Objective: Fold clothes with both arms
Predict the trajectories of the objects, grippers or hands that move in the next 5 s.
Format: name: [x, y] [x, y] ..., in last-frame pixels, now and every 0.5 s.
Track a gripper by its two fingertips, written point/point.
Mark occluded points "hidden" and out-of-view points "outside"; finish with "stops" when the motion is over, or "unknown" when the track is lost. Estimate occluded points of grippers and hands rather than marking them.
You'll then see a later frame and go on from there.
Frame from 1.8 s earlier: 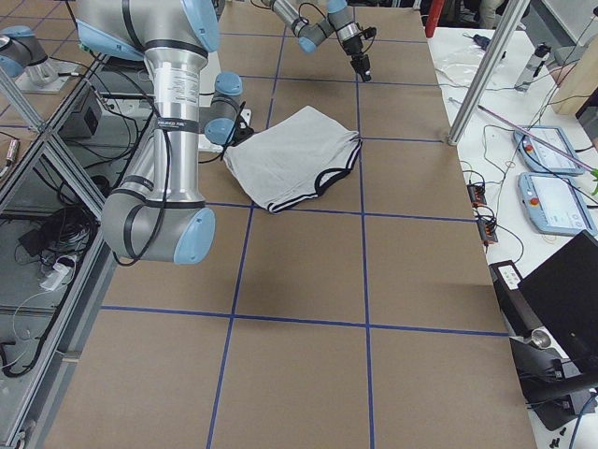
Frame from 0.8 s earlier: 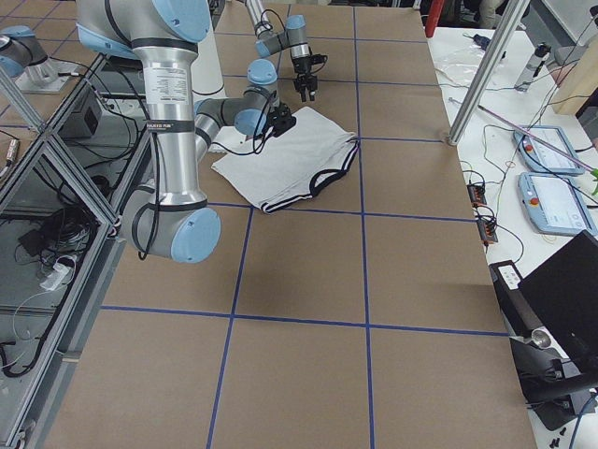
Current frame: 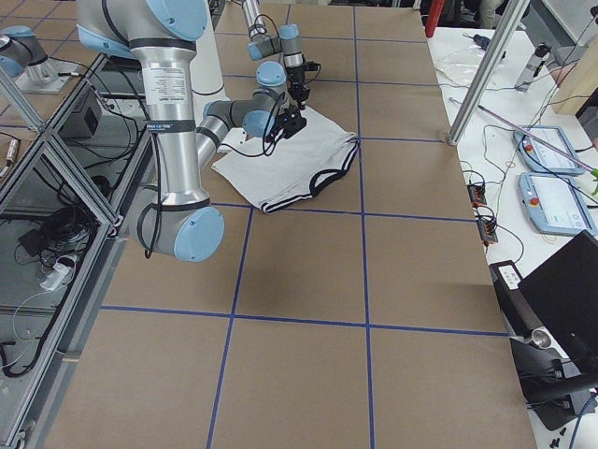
grey shirt with black trim: [289, 159] [293, 157] [320, 145] [334, 139] stops
robot's left gripper: [300, 110]/[303, 110] [305, 106]/[305, 106] [347, 99]/[347, 99] [384, 101]/[386, 101] [381, 97]/[388, 97] [378, 95]/[385, 95] stops
robot's right gripper: [293, 129]/[274, 143] [294, 127]/[276, 141] [295, 126]/[276, 140] [296, 126]/[278, 140] [289, 130]/[272, 144] [276, 141]/[260, 155] [275, 146]/[259, 160] [277, 145]/[264, 156] [273, 152]/[271, 154] stops

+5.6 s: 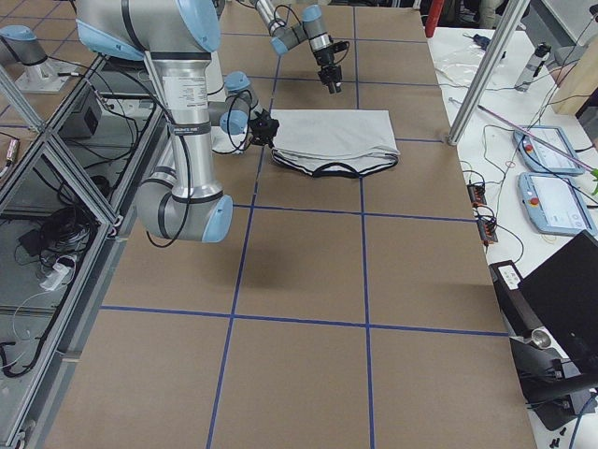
robot's left gripper: [329, 94]/[335, 93] [284, 104]/[291, 104] [272, 109]/[278, 110] [274, 110]/[275, 110] [274, 109]/[274, 109] [273, 102]/[273, 102] [269, 92]/[269, 92] [276, 84]/[276, 84] [323, 88]/[323, 88] [347, 88]/[347, 88] [353, 94]/[353, 94]
robot's right gripper: [272, 147]/[271, 147] [272, 146]/[271, 147] [271, 147]/[270, 147] [271, 146]/[270, 147] [271, 146]/[270, 147] [270, 145]/[269, 145] [262, 134]/[261, 135] [277, 127]/[276, 128] [324, 126]/[323, 126] [353, 128]/[352, 128] [361, 130]/[359, 131]

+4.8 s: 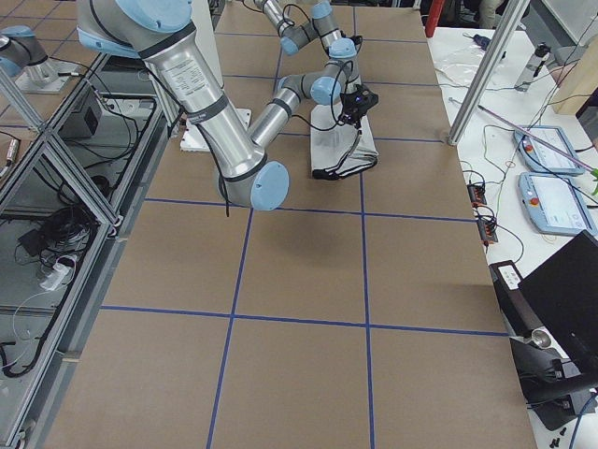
robot's left gripper: [351, 90]/[351, 90] [356, 95]/[356, 95] [363, 96]/[363, 96] [371, 95]/[379, 95] [374, 86]/[382, 87] [376, 57]/[377, 61] [379, 18]/[374, 26] outside outside outside outside
robot's right gripper: [358, 128]/[357, 128] [363, 133]/[362, 134] [375, 141]/[373, 142] [409, 149]/[398, 160] [420, 153]/[407, 170] [414, 184]/[408, 206] [414, 222]/[418, 249] [403, 256]/[410, 288] [383, 250]/[389, 284] [348, 240]/[352, 273] [322, 251]/[324, 284]

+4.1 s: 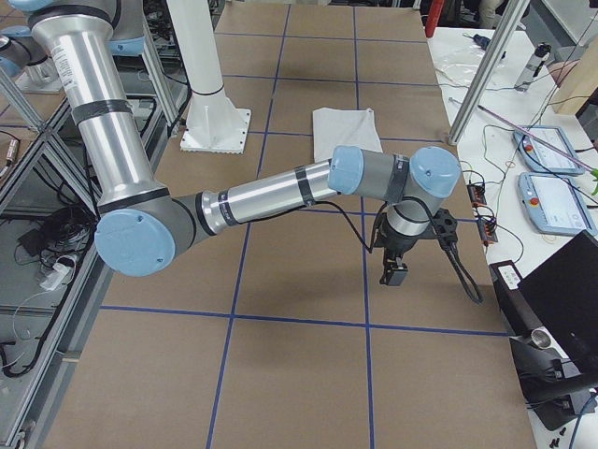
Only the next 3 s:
robot's right gripper: [378, 248]/[385, 282] [344, 241]/[347, 274] [322, 253]/[324, 286] [331, 270]/[335, 302] stops

